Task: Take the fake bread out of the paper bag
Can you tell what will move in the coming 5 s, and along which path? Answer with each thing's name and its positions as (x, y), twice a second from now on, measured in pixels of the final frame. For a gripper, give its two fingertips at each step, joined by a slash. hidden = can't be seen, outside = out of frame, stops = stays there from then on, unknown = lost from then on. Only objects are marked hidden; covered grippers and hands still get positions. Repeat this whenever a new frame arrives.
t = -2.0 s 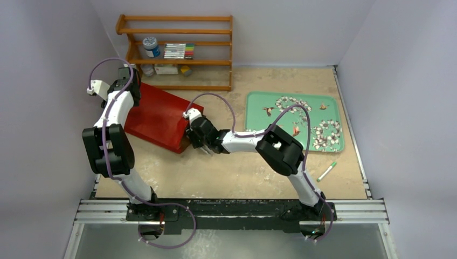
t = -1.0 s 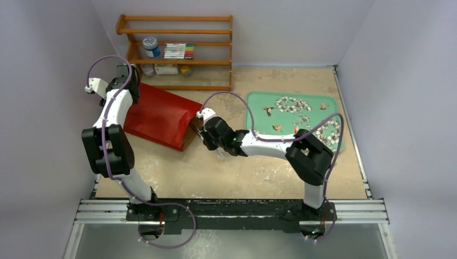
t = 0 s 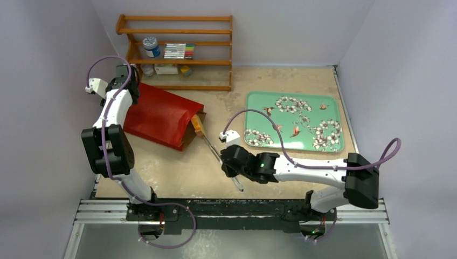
metal tongs: (220, 160) (234, 161) (250, 150) (265, 126) (259, 128) (260, 131) (261, 132) (260, 134) (261, 138) (263, 140) (255, 145)
fake bread slice: (197, 125) (215, 124) (241, 110) (265, 88) (252, 96) (253, 99) (257, 100) stops
robot's left gripper: (118, 110)/(121, 102) (120, 112)/(122, 104) (121, 119)/(123, 110) (122, 122)/(124, 112) (123, 121)/(125, 112) (124, 124)/(126, 115) (124, 125)/(126, 116) (124, 125)/(126, 116) (124, 125)/(126, 116) (123, 126)/(125, 117) (121, 123)/(122, 113)
robot's right gripper: (223, 167)/(226, 166) (237, 171)/(240, 170) (249, 161)/(252, 161) (262, 134)/(265, 134) (260, 133)/(263, 133) (261, 137)/(264, 137) (263, 140)/(266, 140) (256, 143)/(265, 143) (256, 143)/(265, 143) (259, 142)/(267, 142) (251, 147)/(259, 146)

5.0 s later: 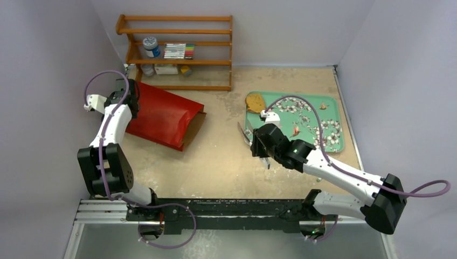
red paper bag: (163, 117) (162, 116) (162, 116) (162, 117) (160, 121) (155, 126) (154, 127) (153, 125) stops
metal tongs: (256, 145) (231, 139) (213, 138) (201, 143) (191, 148) (185, 154) (178, 151) (174, 150) stops
robot's left gripper: (121, 123)/(123, 114) (113, 124)/(114, 115) (112, 129)/(113, 119) (113, 130)/(115, 120) (114, 123)/(116, 114) (115, 122)/(118, 113) (117, 121)/(120, 112) stops
robot's right gripper: (252, 147)/(260, 146) (228, 143)/(235, 140) (211, 140)/(217, 136) (203, 146)/(209, 142) (185, 160)/(189, 154) (186, 160)/(191, 155) (180, 157)/(187, 152) (176, 156)/(183, 150) (174, 153)/(182, 147) (172, 152)/(182, 146) (175, 155)/(185, 148)

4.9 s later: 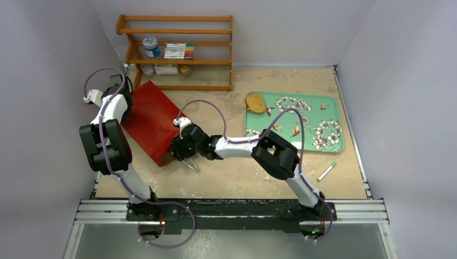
red paper bag: (152, 123) (152, 122) (152, 122) (152, 121) (153, 120) (161, 122) (180, 122) (185, 122) (185, 121) stops
metal tongs: (174, 151) (172, 150) (170, 149) (169, 148) (167, 144) (181, 148) (201, 151) (205, 150) stops
robot's left gripper: (119, 122)/(122, 113) (119, 122)/(122, 113) (120, 124)/(123, 115) (120, 124)/(123, 115) (120, 124)/(123, 114) (122, 123)/(125, 114) (128, 121)/(131, 112) (136, 116)/(140, 105) (139, 127)/(144, 114) (141, 120)/(142, 116) (141, 118)/(141, 117)
robot's right gripper: (175, 155)/(185, 148) (174, 154)/(182, 149) (169, 153)/(176, 148) (167, 151)/(176, 146) (168, 146)/(171, 144) (183, 149)/(185, 148) (204, 152)/(206, 151) (208, 151)/(210, 150) (209, 148)/(211, 147) stops

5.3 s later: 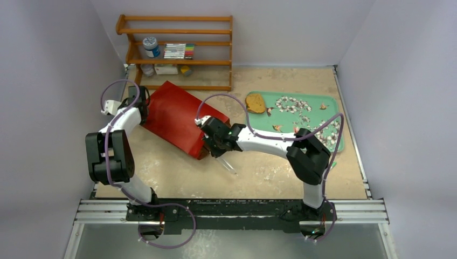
red paper bag: (182, 119) (177, 117) (173, 114) (170, 112) (170, 114) (169, 115) (169, 116) (169, 116) (168, 116) (168, 116) (165, 118)
metal tongs: (213, 152) (226, 157) (237, 156) (247, 156) (243, 164) (235, 172) (223, 179) (221, 179) (220, 177) (218, 171) (225, 167)
long fake bread roll: hidden (196, 128) (211, 125) (227, 121) (231, 121) stops
robot's left gripper: (139, 119)/(139, 118) (132, 120)/(132, 120) (126, 123)/(127, 122) (124, 121)/(124, 121) (125, 128)/(125, 127) (125, 131)/(125, 130) (125, 131)/(125, 131) (125, 131)/(125, 131) (123, 131)/(123, 131) (123, 132)/(123, 131) (120, 135)/(120, 135)
robot's right gripper: (215, 153)/(217, 151) (228, 158)/(230, 157) (239, 159)/(241, 158) (250, 157)/(253, 156) (262, 147)/(265, 147) (267, 137)/(267, 137) (241, 153)/(257, 149) (229, 169)/(242, 161) (226, 172)/(237, 164) (230, 171)/(232, 169) (235, 172)/(236, 172)

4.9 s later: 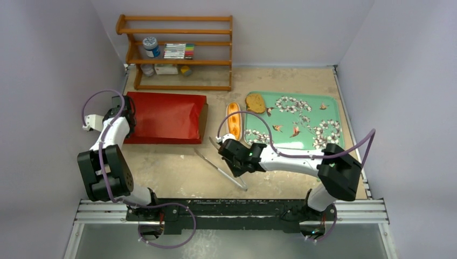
metal tongs: (224, 167) (230, 170) (240, 165) (240, 154) (237, 148) (235, 148) (232, 147) (231, 147) (230, 146) (231, 144) (233, 142)
long fake bread roll: (233, 122) (233, 122) (233, 122) (233, 122) (231, 120) (227, 118) (224, 117) (224, 117) (224, 117) (226, 117) (228, 120)
robot's right gripper: (234, 172)/(235, 171) (240, 177)/(240, 176) (249, 172)/(250, 172) (250, 161)/(251, 161) (244, 158)/(244, 158) (237, 154)/(246, 153) (233, 150)/(247, 148) (228, 164)/(243, 161) (229, 161)/(236, 160) (231, 156)/(238, 155) (233, 159)/(241, 157)

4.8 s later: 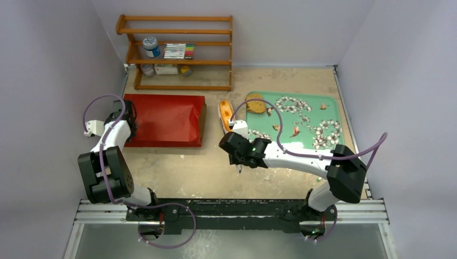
metal tongs: (233, 142) (236, 141) (245, 138) (260, 140) (275, 141) (274, 137) (273, 141) (271, 148) (270, 153) (264, 155) (252, 162)
long fake bread roll: (227, 119) (230, 121) (240, 118) (259, 118) (279, 118) stops
robot's left gripper: (120, 139)/(120, 138) (120, 139)/(120, 139) (120, 140)/(120, 139) (120, 140)/(120, 139) (119, 139)/(119, 139) (120, 139)/(120, 139) (120, 139)/(120, 138) (120, 139)/(120, 138) (121, 138)/(121, 138) (120, 133)/(121, 132) (121, 128)/(121, 127)
robot's right gripper: (232, 157)/(240, 155) (235, 154)/(243, 153) (242, 146)/(250, 146) (256, 144)/(264, 144) (271, 149)/(278, 151) (266, 149)/(274, 151) (265, 146)/(275, 149) (262, 153)/(276, 156) (257, 154)/(267, 157) (257, 157)/(258, 157) (240, 165)/(241, 165)

